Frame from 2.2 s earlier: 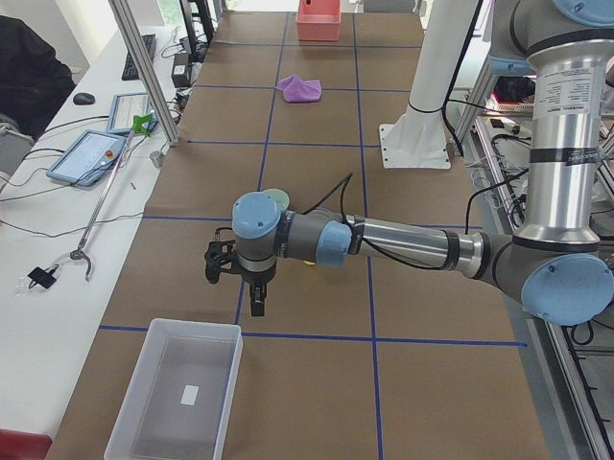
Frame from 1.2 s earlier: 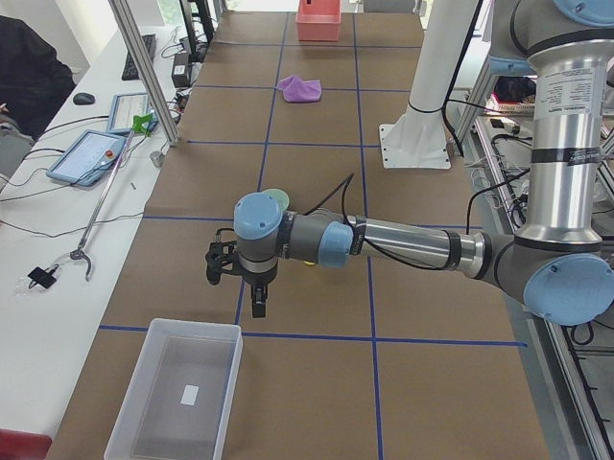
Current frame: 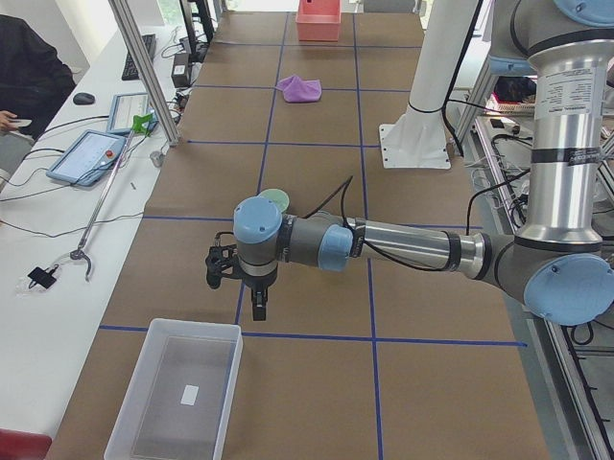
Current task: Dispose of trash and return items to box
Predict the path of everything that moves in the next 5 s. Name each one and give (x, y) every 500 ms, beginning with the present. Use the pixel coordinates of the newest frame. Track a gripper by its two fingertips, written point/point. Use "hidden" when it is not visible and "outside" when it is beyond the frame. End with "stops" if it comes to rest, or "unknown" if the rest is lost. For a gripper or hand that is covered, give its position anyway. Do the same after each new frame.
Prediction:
yellow cup: hidden hidden (310, 251) (310, 251) (310, 251) (311, 251) (311, 251) (299, 252) (274, 253) (249, 254) (227, 287)
robot's left gripper: (259, 313)/(260, 279) (255, 304)/(257, 270) (264, 276)/(263, 247) (290, 264)/(287, 238) (302, 265)/(299, 240) (312, 268)/(309, 243) (315, 262)/(313, 252) (314, 257)/(314, 256) (301, 256)/(300, 256) (252, 257)/(252, 256) (221, 305)/(221, 304)

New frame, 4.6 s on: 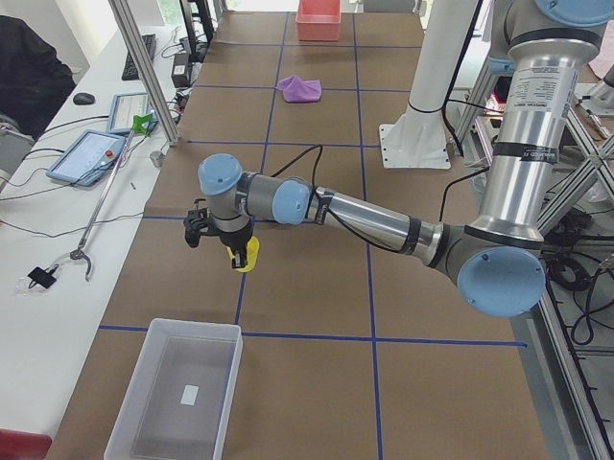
yellow cup: (244, 254) (222, 296) (210, 328) (198, 358) (199, 360) (200, 362) stops
robot's left gripper: (244, 264)/(244, 263) (216, 317)/(216, 316) (197, 352)/(198, 351) (195, 370)/(195, 369) (199, 374)/(200, 373) (200, 373)/(201, 368) (188, 379)/(196, 345) (167, 325)/(173, 290) (182, 251)/(180, 221) (200, 223)/(195, 195) (209, 220)/(204, 193)
robot's right gripper: (302, 3)/outside (302, 4)/outside (302, 4)/outside (303, 4)/outside (303, 5)/outside (303, 6)/(305, 1) (304, 6)/(305, 1) (304, 6)/(305, 1) (301, 17)/(305, 12) (297, 55)/(299, 47) (295, 83)/(296, 74)

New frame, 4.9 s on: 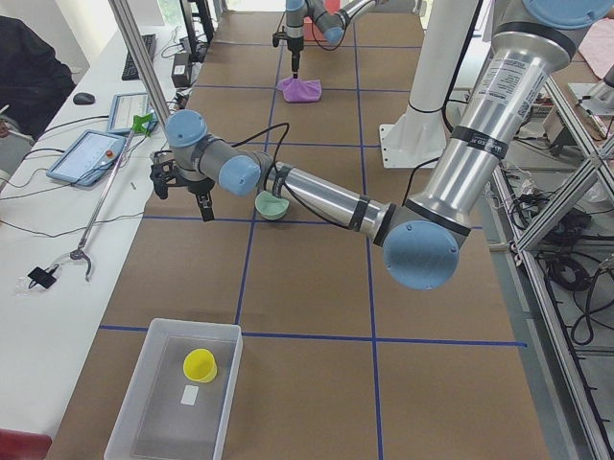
pale green bowl: (272, 204) (272, 204) (272, 204) (272, 204) (271, 204) (270, 204) (269, 203) (260, 201) (241, 197) (222, 228) (202, 264)
purple cloth: (299, 89) (295, 84) (291, 79) (284, 66) (282, 48) (289, 33) (295, 18) (303, 9) (312, 7) (315, 9) (317, 12)
robot's left gripper: (207, 220)/(202, 193) (216, 221)/(211, 196) (228, 221)/(223, 198) (246, 226)/(243, 204) (262, 227)/(259, 205) (269, 227)/(267, 208) (270, 219)/(270, 217) (269, 210)/(269, 210) (249, 207)/(249, 206) (213, 235)/(213, 234) (187, 273)/(187, 272)
robot's right gripper: (294, 79)/(296, 70) (295, 90)/(296, 83) (291, 83)/(291, 82) (279, 56)/(279, 56) (278, 31)/(278, 30) (282, 12)/(282, 12) (290, 4)/(290, 3) (299, 1)/(299, 1) outside outside (320, 0)/outside

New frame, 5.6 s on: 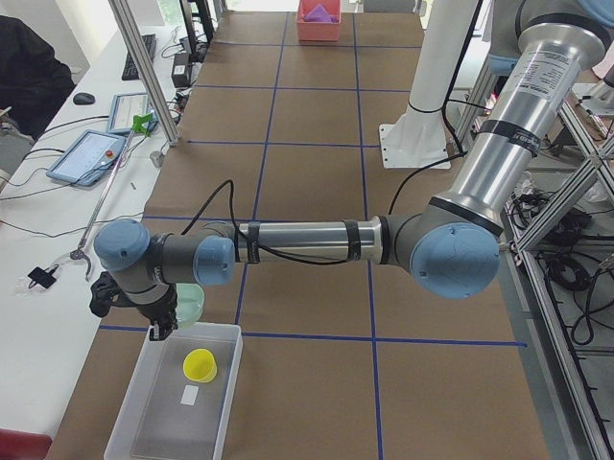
pale green bowl: (180, 305) (171, 341) (162, 377) (153, 393) (144, 404) (159, 425) (167, 433) stops
robot's left gripper: (174, 321)/(174, 320) (180, 379)/(180, 378) (168, 401)/(168, 400) (160, 407)/(159, 406) (160, 419)/(160, 418) (164, 420)/(160, 416) (171, 419)/(151, 390) (160, 375)/(145, 341) (173, 338)/(168, 301) (214, 329)/(215, 294) (245, 349)/(248, 314)
robot's right gripper: outside outside outside outside outside outside outside outside (298, 1)/outside (302, 3)/outside (308, 7)/outside

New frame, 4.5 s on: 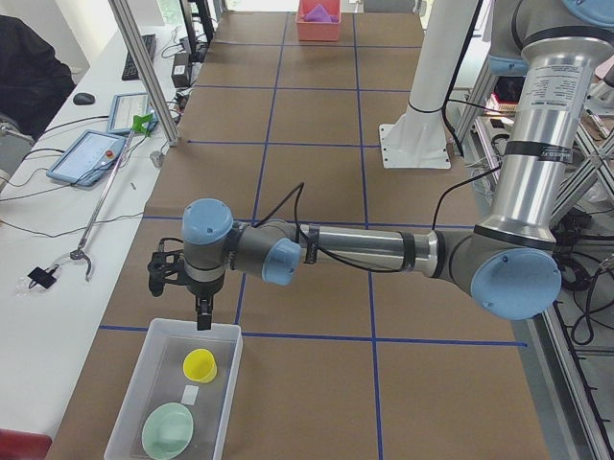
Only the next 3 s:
robot's left gripper: (212, 328)/(213, 293) (244, 349)/(247, 314) (239, 336)/(245, 301) (240, 333)/(245, 299) (245, 336)/(249, 302) stops

